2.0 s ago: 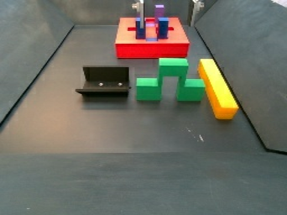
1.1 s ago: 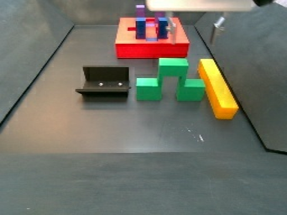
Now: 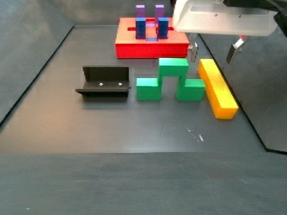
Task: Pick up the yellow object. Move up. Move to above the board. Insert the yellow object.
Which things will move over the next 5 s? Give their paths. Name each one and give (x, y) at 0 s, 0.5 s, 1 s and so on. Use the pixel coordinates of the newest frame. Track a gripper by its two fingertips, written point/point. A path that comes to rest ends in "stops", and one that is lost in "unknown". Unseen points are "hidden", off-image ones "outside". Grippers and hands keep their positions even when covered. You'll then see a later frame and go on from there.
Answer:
yellow bar: (217, 88) (217, 88) (217, 88) (217, 88) (217, 88) (217, 88) (217, 88) (209, 87) (208, 87) (207, 87) (213, 67)
gripper: (192, 60)/(226, 62) (195, 69)/(228, 71) (194, 76)/(227, 77) (195, 78)/(227, 79) (192, 82)/(224, 83) (191, 83)/(223, 84) (191, 83)/(223, 84) (198, 83)/(213, 83) (198, 83)/(212, 83) (197, 83)/(211, 83) (201, 69)/(216, 69)

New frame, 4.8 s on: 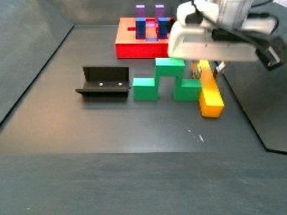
yellow bar: (207, 86) (221, 39) (233, 2) hidden hidden hidden hidden (152, 4) (150, 6) (150, 8) (152, 11)
gripper: (197, 80)/(211, 80) (205, 49)/(222, 49) outside outside outside outside outside outside (142, 2)/(153, 2) (143, 4)/(154, 4) (145, 7)/(156, 7)

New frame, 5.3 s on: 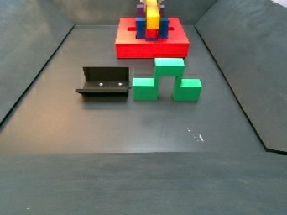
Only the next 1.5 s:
yellow bar: (152, 14) (152, 18) (152, 21) (151, 25)
gripper: (145, 10)/(156, 10) (145, 15)/(155, 14) (145, 19)/(156, 18) (144, 23)/(155, 22)

